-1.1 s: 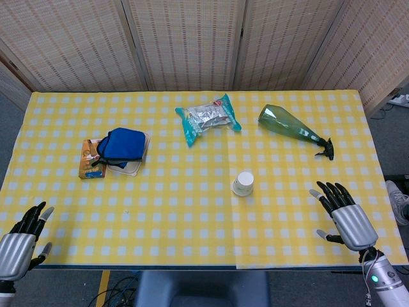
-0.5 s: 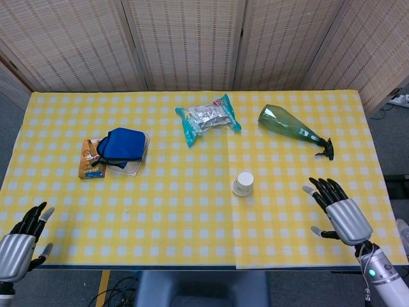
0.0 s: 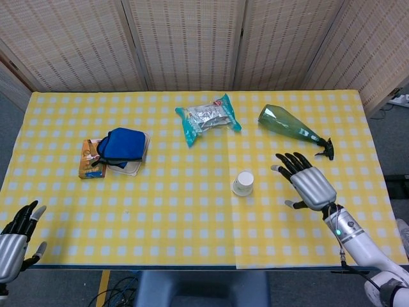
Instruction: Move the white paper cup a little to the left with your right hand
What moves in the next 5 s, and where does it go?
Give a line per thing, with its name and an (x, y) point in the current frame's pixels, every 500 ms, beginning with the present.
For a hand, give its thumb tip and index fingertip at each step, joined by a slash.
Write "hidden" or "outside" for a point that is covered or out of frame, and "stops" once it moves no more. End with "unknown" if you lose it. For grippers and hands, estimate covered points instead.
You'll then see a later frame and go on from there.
white paper cup: (243, 183) (243, 183) (243, 183) (243, 183) (243, 181) (242, 178) (242, 177) (247, 182) (241, 173) (228, 181) (218, 187)
right robot hand: (286, 202)/(272, 168) (264, 192)/(248, 161) (254, 190)/(237, 161) (251, 191)/(236, 166) (250, 188)/(237, 168) (250, 185)/(239, 167) (251, 184)/(238, 164) (254, 191)/(243, 173) (250, 182)/(238, 162) (237, 189)/(224, 169) (226, 194)/(213, 176)

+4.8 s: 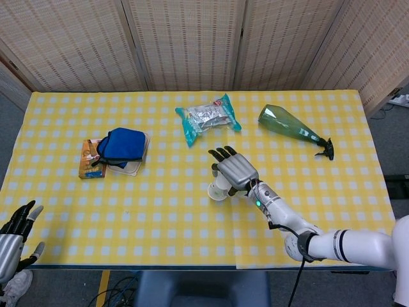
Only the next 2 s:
left robot hand: (42, 243)/(42, 207) (38, 243)/(37, 207) (36, 244)/(34, 207) (40, 245)/(39, 208) (57, 245)/(61, 210)
right robot hand: (228, 194)/(215, 176) (222, 194)/(210, 177) (219, 194)/(204, 172) (227, 194)/(207, 160) (290, 199)/(280, 157)

